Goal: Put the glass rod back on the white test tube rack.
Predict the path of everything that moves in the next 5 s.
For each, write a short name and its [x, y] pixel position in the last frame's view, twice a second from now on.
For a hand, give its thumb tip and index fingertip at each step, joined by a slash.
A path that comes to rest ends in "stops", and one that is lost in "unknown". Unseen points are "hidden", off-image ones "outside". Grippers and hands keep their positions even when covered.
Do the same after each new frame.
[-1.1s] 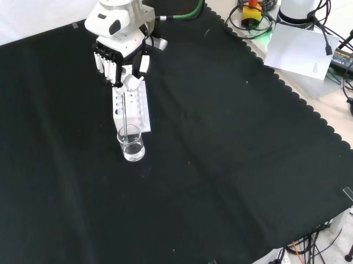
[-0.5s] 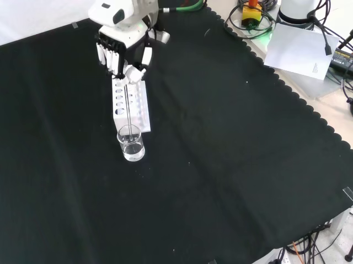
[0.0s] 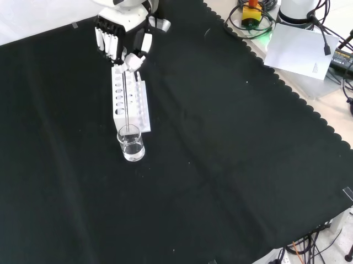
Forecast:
glass rod: [126, 99] [124, 83] [120, 66] [114, 52] [115, 48] [119, 53] [118, 57] [117, 60] [119, 66] [116, 70] [115, 73]
white five-fingered robot hand: [129, 67]/[121, 69] [127, 50]/[119, 52] [122, 33]/[114, 35] [116, 20]/[108, 20] [117, 16]/[108, 16] [120, 22]/[112, 22] [120, 26]/[112, 26] [119, 28]/[111, 29] [119, 36]/[111, 36] [116, 41]/[108, 42] [114, 44]/[107, 46]

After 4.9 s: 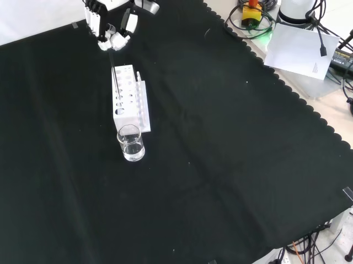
glass rod: [115, 74] [114, 72] [115, 70] [119, 68] [116, 69] [115, 72] [117, 81] [117, 88] [116, 90] [116, 92] [119, 89]
white five-fingered robot hand: [114, 45]/[106, 46] [115, 42]/[108, 43] [117, 39]/[110, 40] [121, 37]/[114, 38] [118, 39]/[110, 40] [117, 43]/[109, 44] [118, 52]/[110, 54] [117, 60]/[110, 62] [116, 63]/[109, 65] [115, 67]/[108, 69] [121, 64]/[101, 67]

